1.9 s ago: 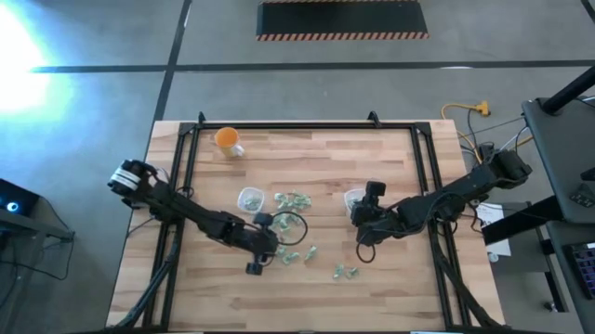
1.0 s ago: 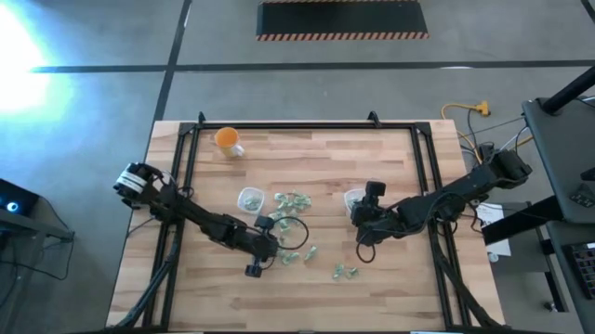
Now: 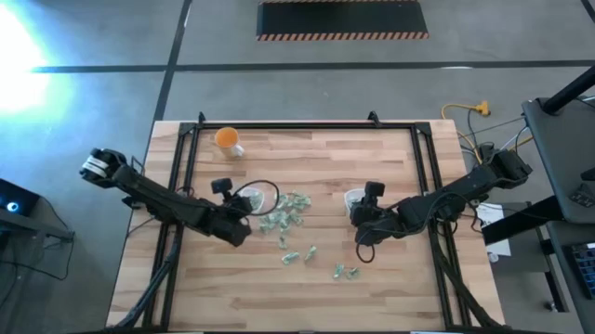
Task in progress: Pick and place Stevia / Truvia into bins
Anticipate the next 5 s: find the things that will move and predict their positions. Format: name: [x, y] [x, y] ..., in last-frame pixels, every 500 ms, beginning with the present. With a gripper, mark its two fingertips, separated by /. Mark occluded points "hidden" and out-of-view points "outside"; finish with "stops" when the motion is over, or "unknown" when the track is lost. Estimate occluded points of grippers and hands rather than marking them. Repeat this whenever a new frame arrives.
robot's left gripper: [250, 198]/[250, 198] [250, 198]/[251, 201] [249, 194]/[252, 201] [249, 196]/[252, 202] [249, 196]/[252, 202] [249, 196]/[252, 202] [249, 196]/[252, 202] [249, 196]/[252, 202] [249, 196]/[252, 202] [249, 196]/[252, 202] [264, 218]/[264, 226]
robot's right gripper: [352, 208]/[353, 204] [349, 210]/[350, 205] [330, 250]/[328, 245] [315, 258]/[312, 250] [313, 257]/[309, 247] [314, 255]/[311, 249] [312, 252]/[312, 252] [330, 217]/[330, 217] [355, 204]/[355, 204] [359, 202]/[360, 201] [359, 205]/[361, 198]

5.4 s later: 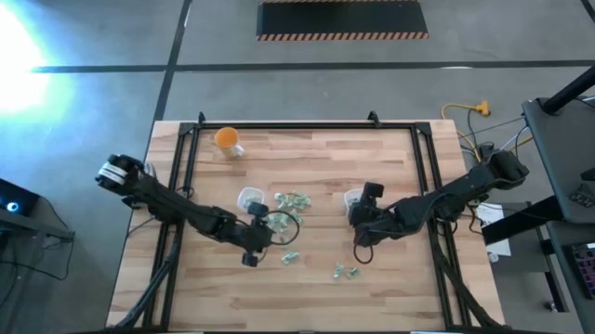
green sweetener packet: [283, 242] [283, 242] hidden hidden hidden hidden hidden hidden [253, 203] stops
robot's left gripper: [276, 233]/[274, 240] [283, 233]/[282, 240] [283, 236]/[283, 239] [285, 225]/[285, 225] [262, 196]/[262, 196] [253, 197]/[253, 197] [249, 196]/[251, 201] [249, 194]/[252, 201] [241, 192]/[245, 199] stops
robot's right gripper: [352, 212]/[353, 204] [350, 213]/[351, 206] [350, 213]/[351, 207] [351, 212]/[351, 207] [351, 212]/[352, 207] [351, 212]/[352, 207] [347, 215]/[348, 209] [309, 229]/[309, 222] [295, 225]/[296, 216] [294, 223]/[296, 210] [297, 216]/[298, 213]

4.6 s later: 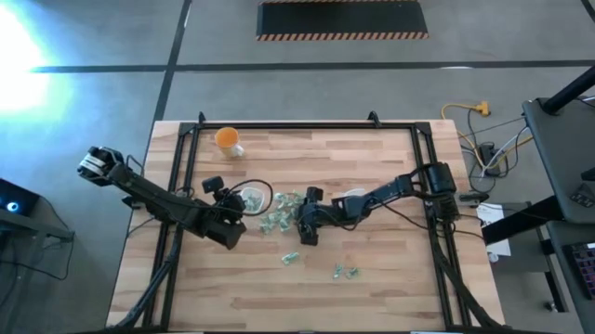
green sweetener packet: [296, 218] [297, 216] [308, 211] hidden hidden [354, 204] hidden hidden hidden hidden hidden
robot's left gripper: [241, 192]/[245, 200] [241, 192]/[245, 200] [241, 192]/[245, 200] [241, 192]/[245, 200] [241, 192]/[245, 200] [245, 198]/[248, 206] [263, 225]/[262, 232] [266, 225]/[265, 231] [265, 224]/[264, 229] [265, 227]/[265, 227] [272, 223]/[272, 223]
robot's right gripper: [295, 222]/[297, 209] [297, 214]/[297, 214] [308, 206]/[308, 206] [347, 195]/[347, 195] [357, 202]/[357, 202] [355, 204]/[358, 198] [353, 208]/[354, 202] stops

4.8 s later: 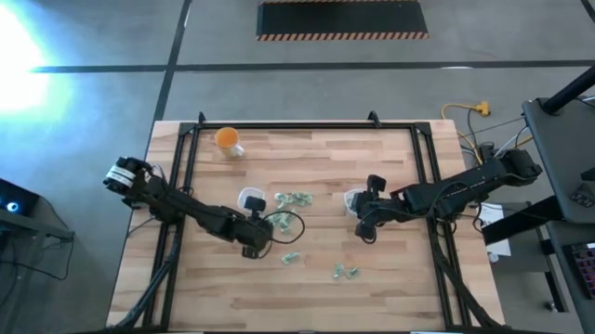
green sweetener packet: [338, 271] [338, 271] [338, 271] [338, 271] [338, 271] [338, 271] [339, 271] [339, 271] [339, 269] [339, 264] [345, 240]
robot's left gripper: [269, 228]/[269, 228] [268, 207]/[268, 207] [246, 197]/[246, 197] [247, 197]/[247, 198] [245, 194]/[249, 202] stops
robot's right gripper: [352, 207]/[353, 203] [353, 207]/[353, 203] [352, 207]/[353, 203] [352, 207]/[353, 203] [347, 230]/[347, 226] [345, 264]/[343, 259] [342, 277]/[339, 266] [340, 275]/[337, 264] [340, 271]/[338, 262] [341, 266]/[340, 262] [335, 261]/[335, 261]

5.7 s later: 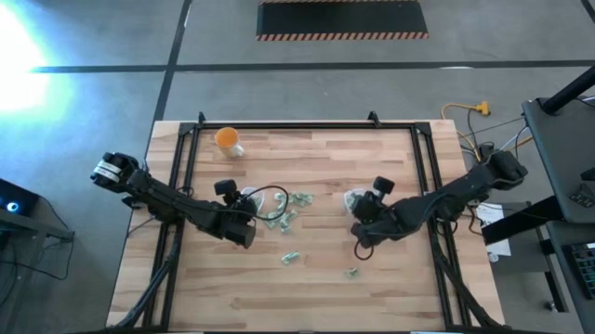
green sweetener packet: [284, 225] [284, 225] [284, 225] [284, 225] [284, 225] [284, 225] [285, 225] hidden [256, 199] stops
robot's left gripper: [247, 195]/[251, 204] [247, 195]/[250, 204] [251, 198]/[254, 206] [278, 220]/[277, 230] [284, 221]/[284, 230] [286, 221]/[286, 230] [286, 228]/[286, 229] [288, 228]/[288, 228] [269, 202]/[269, 202] [252, 198]/[252, 198] [250, 196]/[251, 200]

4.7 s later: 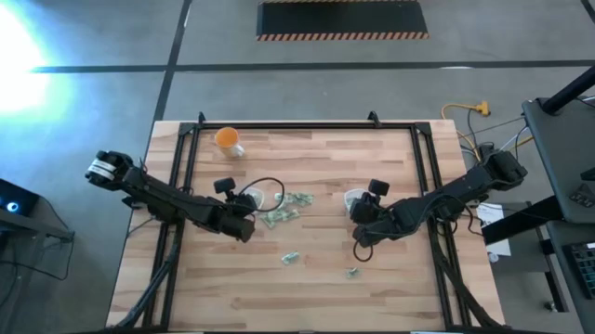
green sweetener packet: [351, 273] [351, 273] [351, 273] hidden hidden hidden hidden hidden hidden [353, 201] [353, 203]
robot's right gripper: [355, 204]/[356, 200] [354, 206]/[355, 203] [345, 252]/[344, 248] [349, 275]/[347, 269] [351, 280]/[349, 270] [350, 275]/[349, 270] [341, 265]/[341, 265] [345, 210]/[345, 210] [356, 191]/[356, 191] stops

